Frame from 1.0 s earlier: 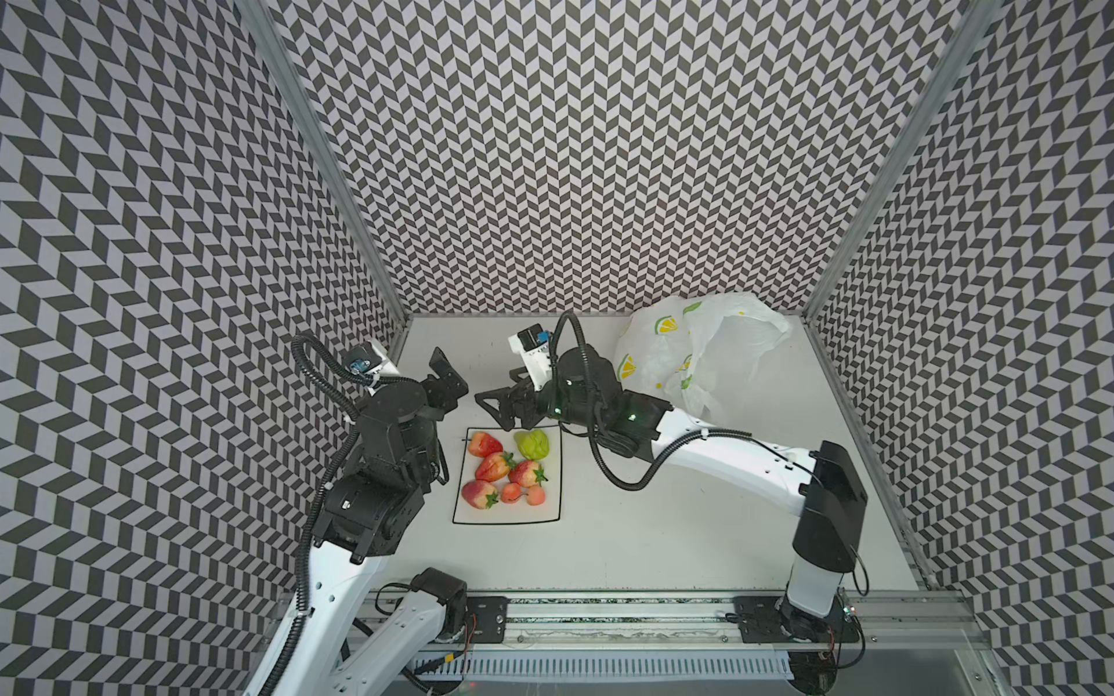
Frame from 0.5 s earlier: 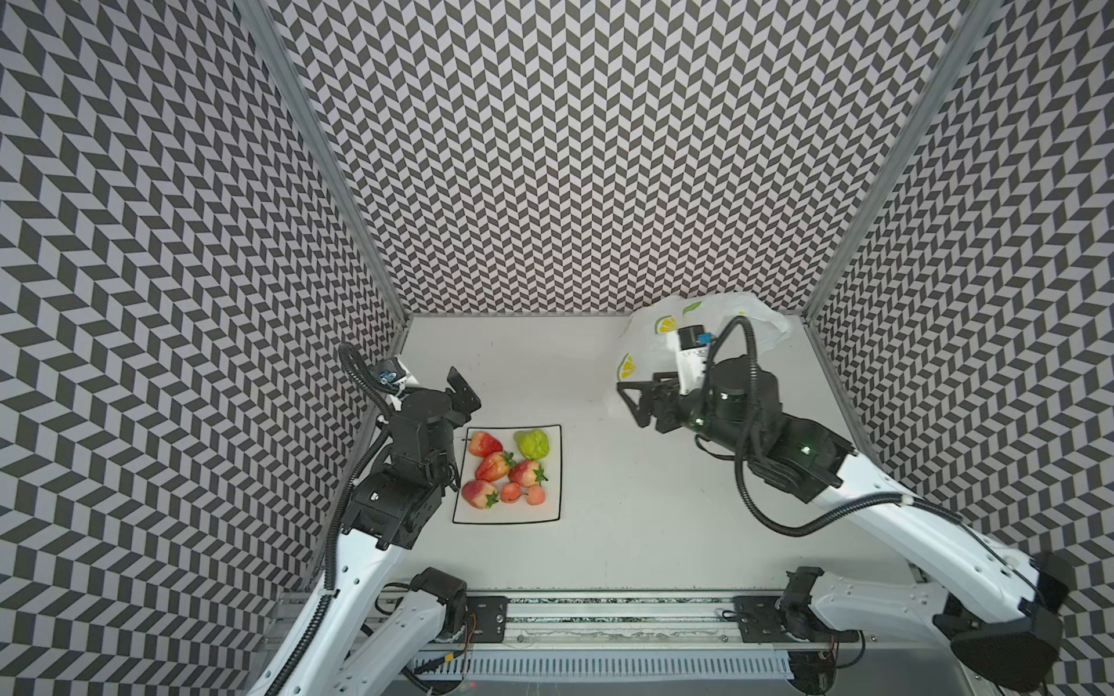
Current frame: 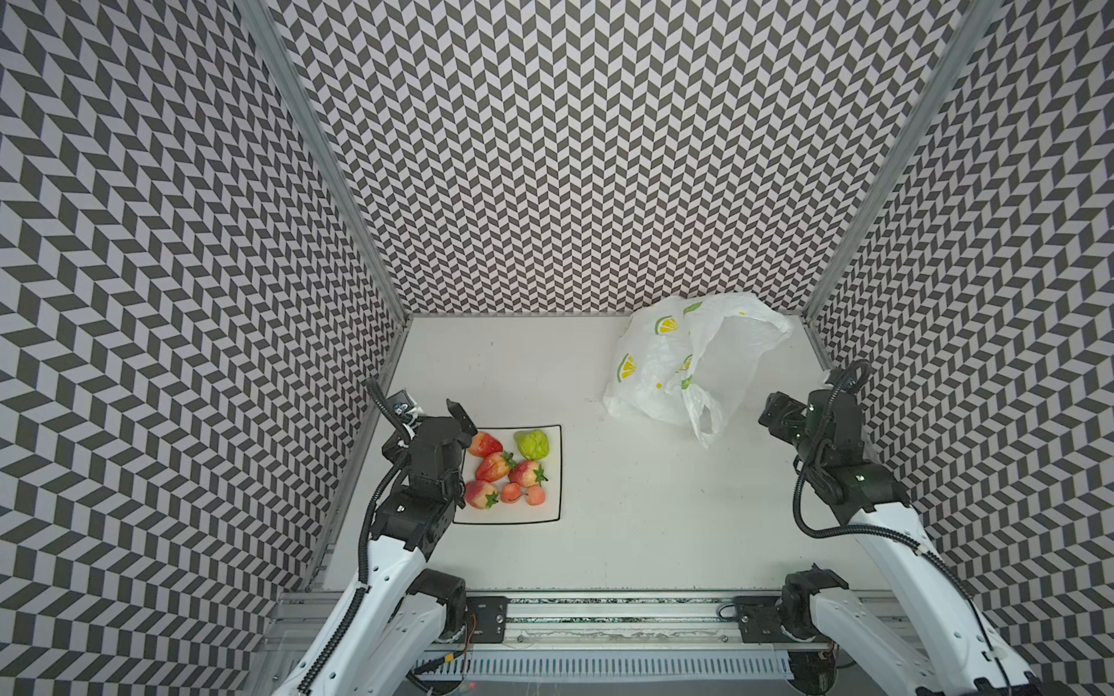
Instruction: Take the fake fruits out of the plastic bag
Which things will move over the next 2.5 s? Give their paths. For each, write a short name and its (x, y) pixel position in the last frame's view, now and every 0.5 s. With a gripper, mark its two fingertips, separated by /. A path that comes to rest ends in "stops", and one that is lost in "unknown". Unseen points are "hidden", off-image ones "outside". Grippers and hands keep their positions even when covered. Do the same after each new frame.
left gripper: (447, 398)/(393, 397) (462, 408)/(412, 410) (477, 409)/(430, 413) (485, 398)/(440, 400) stops
right gripper: (773, 393)/(813, 393) (756, 393)/(800, 391) (743, 399)/(790, 396) (743, 394)/(791, 395) stops

